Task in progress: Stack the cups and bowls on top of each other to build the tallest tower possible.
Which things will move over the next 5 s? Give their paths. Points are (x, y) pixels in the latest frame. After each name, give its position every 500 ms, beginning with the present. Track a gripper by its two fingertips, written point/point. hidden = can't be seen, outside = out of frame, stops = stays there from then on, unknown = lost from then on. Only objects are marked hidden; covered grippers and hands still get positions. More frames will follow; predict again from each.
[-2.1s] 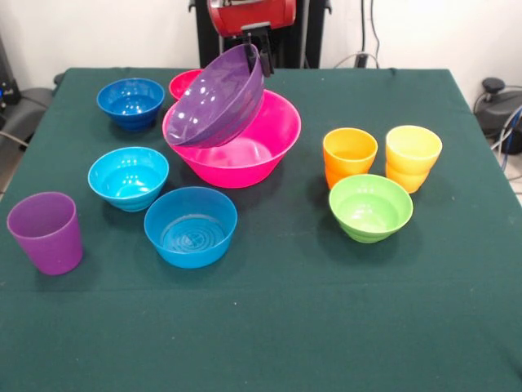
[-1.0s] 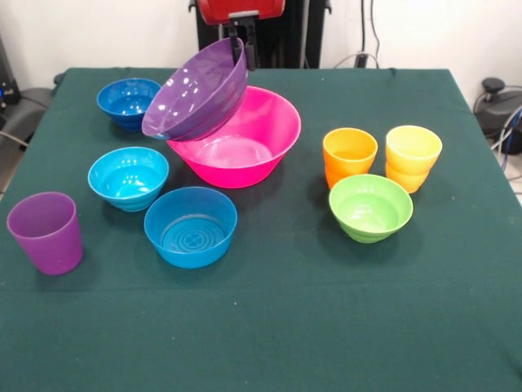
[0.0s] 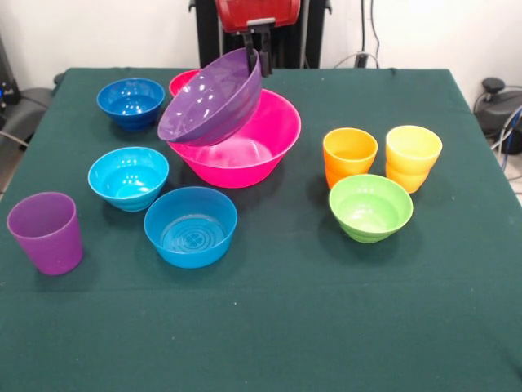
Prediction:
purple bowl: (213, 100) (211, 95) (209, 93) (206, 93) (203, 92) (205, 92) (208, 94) (208, 94) (208, 93) (207, 93) (223, 111)
large pink bowl: (232, 136) (231, 136) (228, 135) (224, 134) (221, 134) (223, 134) (225, 136) stops
gripper: (264, 77)/(264, 77) (261, 72)/(261, 72) (257, 69)/(257, 69) (256, 70)/(256, 70) (253, 70)/(253, 70) (254, 70)/(254, 70) (257, 71)/(257, 71) (259, 72)/(259, 72) (259, 71)/(259, 71) (257, 71)/(257, 71) (264, 70)/(250, 71)

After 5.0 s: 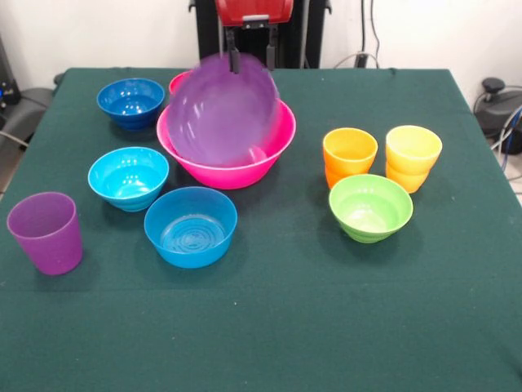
purple bowl: (223, 111) (228, 130) stops
gripper: (268, 70)/(247, 71) (270, 69)/(242, 71) (270, 69)/(243, 70) (268, 68)/(241, 69) (276, 67)/(249, 69) (284, 67)/(257, 69) (307, 65)/(281, 67) (318, 64)/(292, 66) (318, 65)/(292, 65) (335, 80)/(308, 80) (334, 91)/(306, 91)

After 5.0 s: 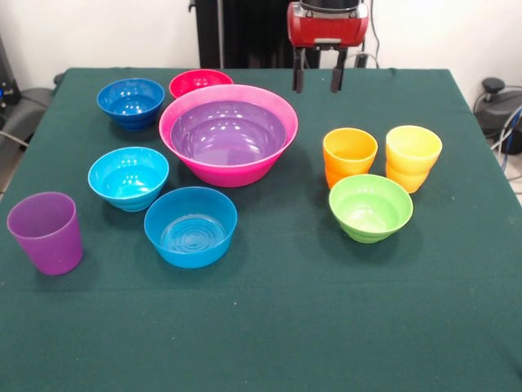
purple bowl: (228, 134) (228, 134) (228, 134) (228, 134) (230, 131) (242, 124) (251, 119) stops
large pink bowl: (228, 135) (228, 135) (228, 135) (228, 134) (230, 132) (242, 123) (253, 117) (248, 122) stops
small red bowl: (201, 92) (201, 92) (201, 92) (201, 92) (201, 92) (201, 91) (199, 89) (189, 82) stops
orange cup: (349, 159) (349, 159) (349, 159) (349, 159) (351, 161) (358, 168) (362, 168) (359, 169) (352, 171) stops
green bowl: (370, 208) (370, 208) (370, 208) (370, 208) (372, 210) (378, 220) (382, 223) stops
gripper: (334, 91)/(306, 91) (334, 95)/(307, 95) (334, 102)/(307, 102) (334, 115)/(307, 115) (334, 129)/(306, 130) (334, 147)/(306, 147) (334, 160)/(305, 160) (326, 153)/(297, 153) (319, 141)/(289, 141) (314, 133)/(285, 132) (312, 140)/(282, 139)

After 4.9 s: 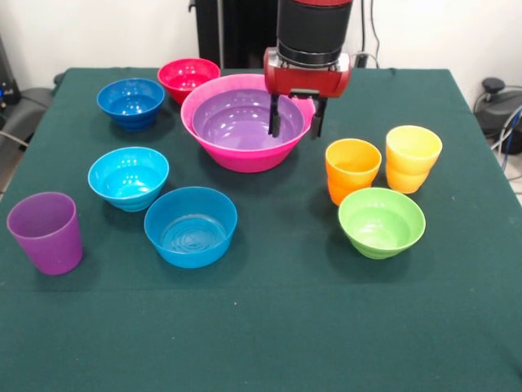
translucent blue bowl: (191, 227) (191, 227) (191, 227) (191, 227) (191, 227) (191, 227) (191, 227) (191, 227) (191, 227) (191, 227) (201, 220)
gripper: (312, 138)/(283, 136) (312, 152)/(281, 150) (320, 164)/(287, 162) (321, 172)/(287, 170) (327, 170)/(292, 167) (301, 182)/(265, 179) (261, 198)/(228, 194) (254, 206)/(222, 203) (263, 209)/(231, 207) (274, 218)/(242, 217) (287, 229)/(256, 229)

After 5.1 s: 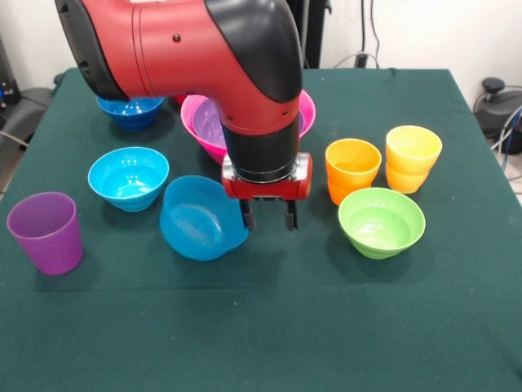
translucent blue bowl: (203, 218) (200, 215) (188, 220) (178, 227) stops
light blue bowl: (129, 179) (129, 179) (125, 176) (119, 171) stops
gripper: (288, 230)/(257, 229) (283, 233)/(253, 232) (280, 232)/(250, 232) (267, 198)/(233, 196) (262, 174)/(225, 172) (264, 177)/(228, 175) (258, 177)/(222, 175) (244, 181)/(208, 179) (240, 188)/(204, 185) (245, 195)/(210, 193) (251, 209)/(216, 207)

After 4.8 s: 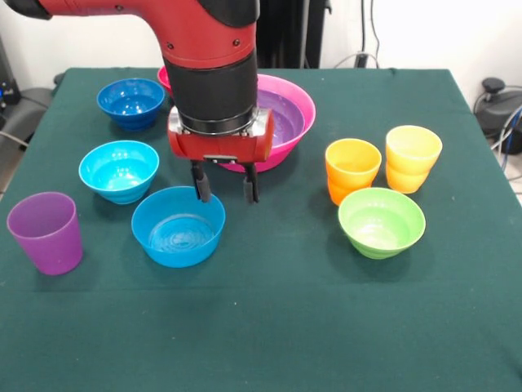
gripper: (248, 203)/(214, 201) (254, 212)/(220, 211) (254, 217)/(222, 216) (244, 221)/(214, 219) (242, 221)/(212, 219) (244, 224)/(214, 222) (231, 232)/(231, 232) (231, 232)/(231, 232) (231, 232)/(231, 232) (223, 224)/(223, 224) (206, 207)/(206, 207)

